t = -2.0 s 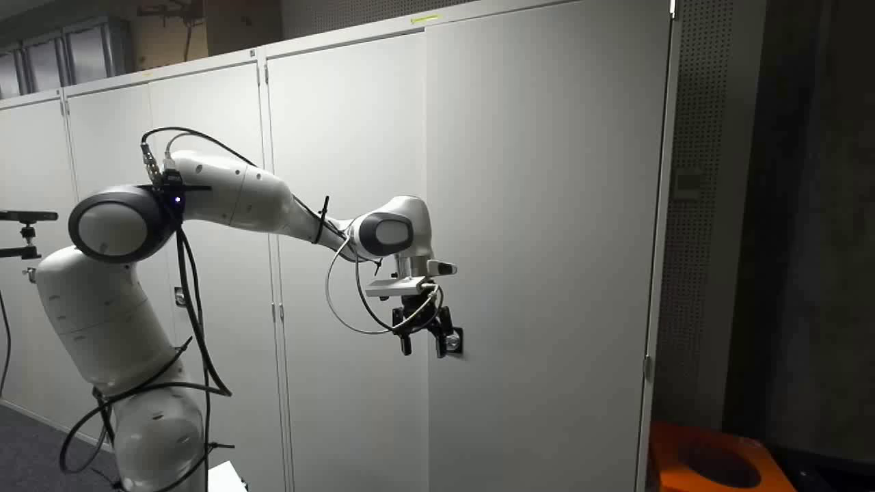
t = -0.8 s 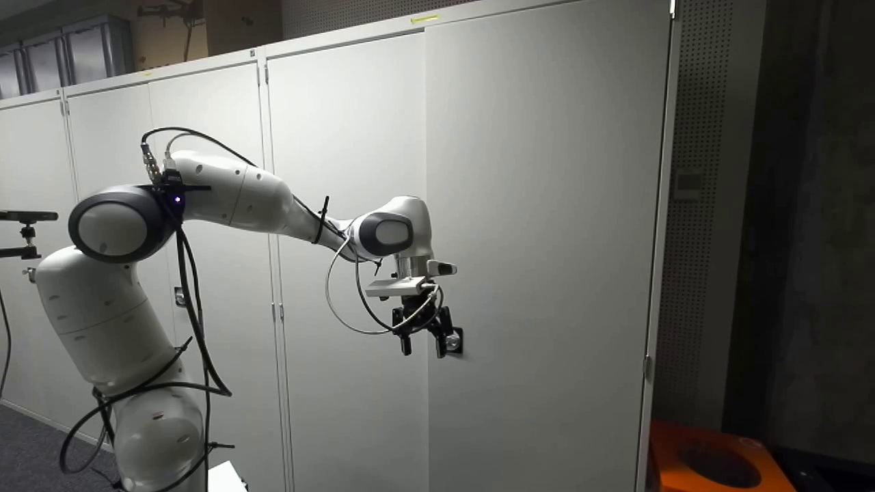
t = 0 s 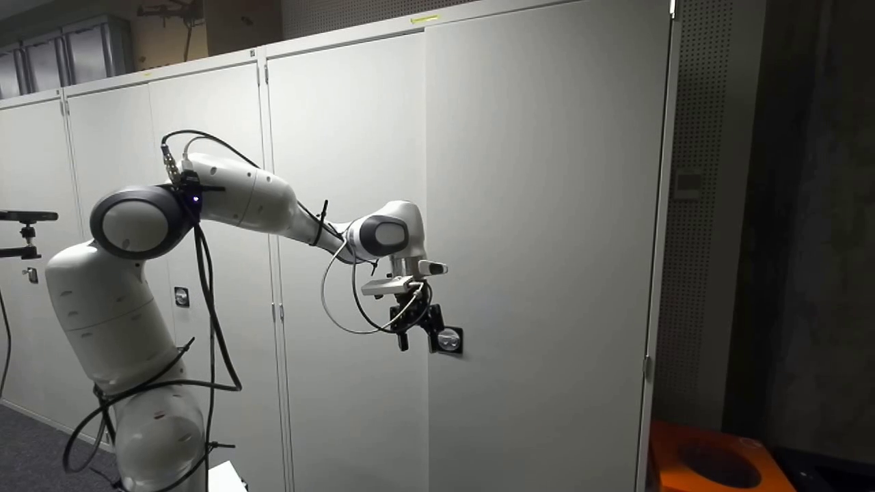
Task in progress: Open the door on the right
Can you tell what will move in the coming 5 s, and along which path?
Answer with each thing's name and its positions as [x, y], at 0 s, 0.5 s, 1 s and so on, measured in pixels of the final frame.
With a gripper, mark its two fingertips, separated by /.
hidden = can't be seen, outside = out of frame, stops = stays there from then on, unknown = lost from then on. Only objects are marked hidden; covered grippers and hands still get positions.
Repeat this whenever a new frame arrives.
gripper: [434, 353]/[407, 352] [432, 334]/[406, 336] [436, 314]/[414, 317] [437, 296]/[416, 301] [437, 280]/[415, 287] [440, 268]/[419, 277] [444, 263]/[423, 271] [443, 257]/[422, 265] [443, 251]/[422, 259] [444, 247]/[424, 254] [444, 242]/[425, 248]

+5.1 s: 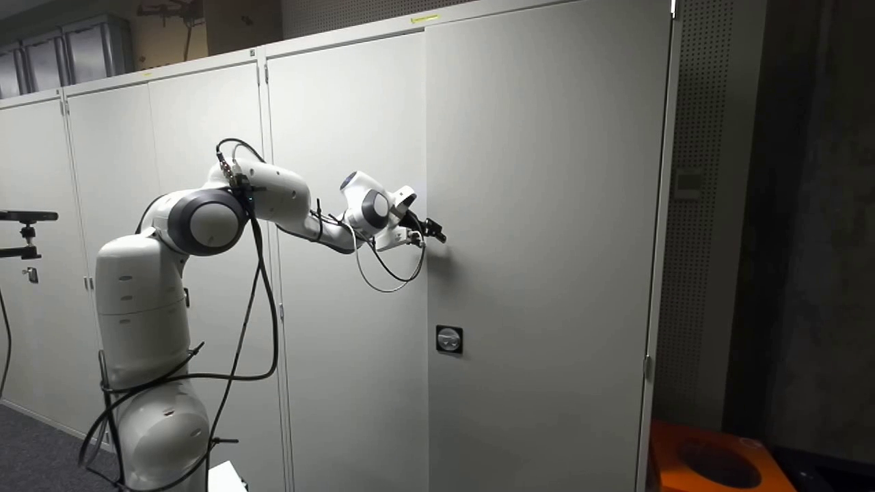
gripper: [444, 241]/[425, 247] [446, 241]/[427, 247] [447, 240]/[429, 247] [447, 239]/[429, 247] [447, 240]/[430, 247] [447, 242]/[431, 247] [445, 244]/[431, 248] [442, 247]/[429, 249] [441, 252]/[429, 251] [440, 256]/[430, 253] [444, 262]/[439, 257]

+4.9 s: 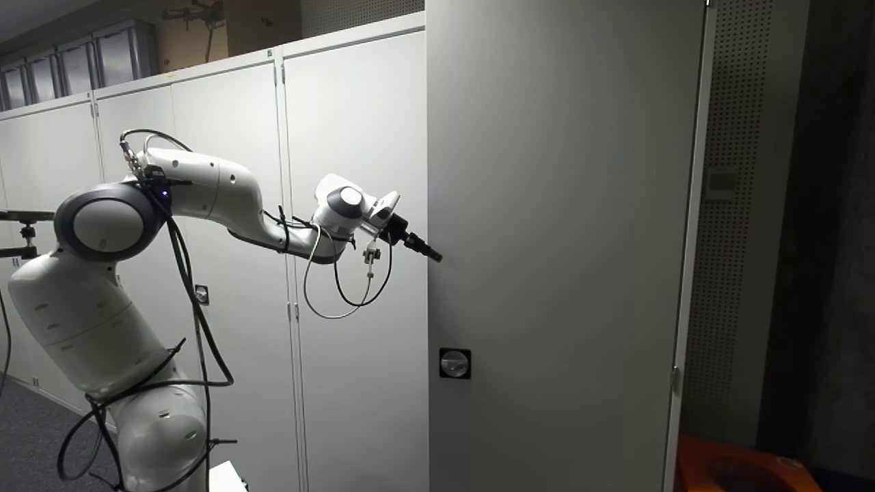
light grey cabinet door: [558, 260] [556, 260] [556, 260] [556, 260] [557, 260] [559, 260] [562, 260] [565, 260] [568, 260] [573, 260] [579, 260]
gripper: [442, 259]/[435, 255] [440, 268]/[440, 263] [433, 275]/[439, 268] [428, 283]/[441, 275] [428, 293]/[446, 281] [429, 302]/[452, 289] [430, 309]/[456, 295] [433, 317]/[460, 303] [436, 324]/[464, 310] [444, 333]/[471, 316] [453, 344]/[481, 326]

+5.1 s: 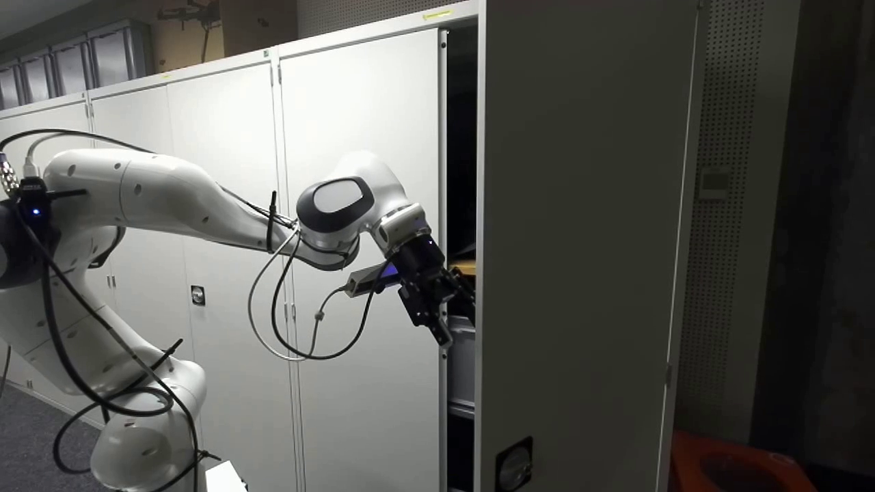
gripper: [454, 345]/[482, 327] [461, 354]/[489, 337] [401, 444]/[456, 428] [370, 479]/[435, 464] [390, 410]/[431, 412] [419, 342]/[438, 355] [456, 300]/[469, 320] [494, 284]/[503, 304] [496, 284]/[505, 305] [492, 283]/[501, 304] [498, 288]/[510, 309]

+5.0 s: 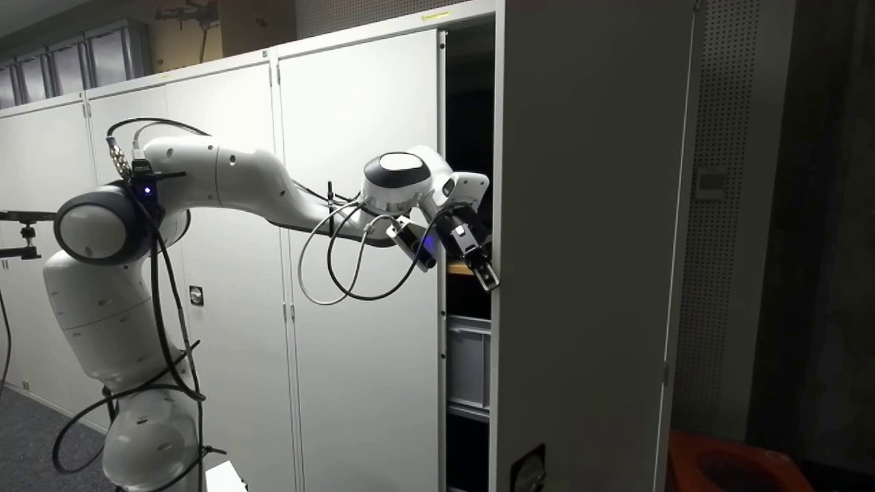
light grey cabinet door: [587, 260] [595, 260] [602, 260] [609, 260] [618, 260] [622, 260] [622, 260] [618, 260] stops
gripper: [498, 288]/[510, 309] [506, 301]/[521, 321] [517, 311]/[534, 326] [529, 330]/[547, 338] [545, 357]/[563, 354] [550, 367]/[569, 357] [549, 369]/[569, 357] [545, 368]/[564, 359] [532, 352]/[548, 354] [504, 309]/[517, 320] [487, 278]/[487, 291]

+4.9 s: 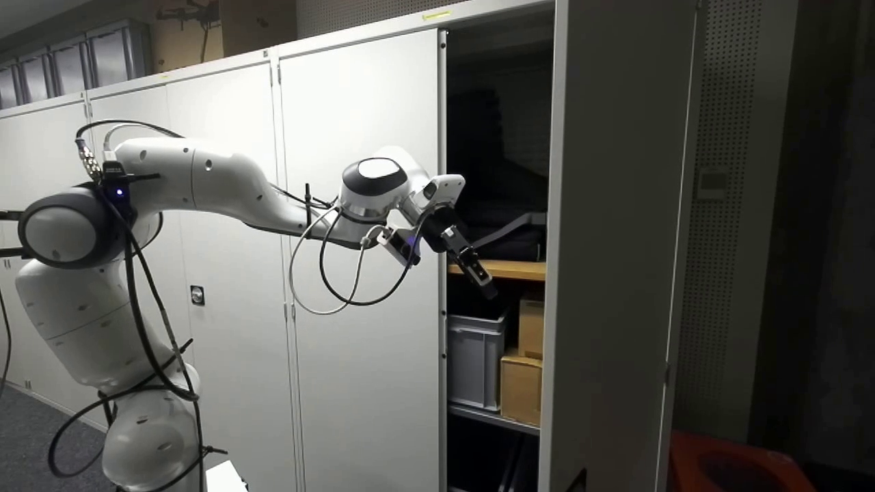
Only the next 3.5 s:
gripper: [491, 282]/[495, 296] [476, 269]/[465, 280] [458, 252]/[437, 260] [441, 241]/[414, 248] [428, 240]/[399, 245] [425, 243]/[397, 247] stops

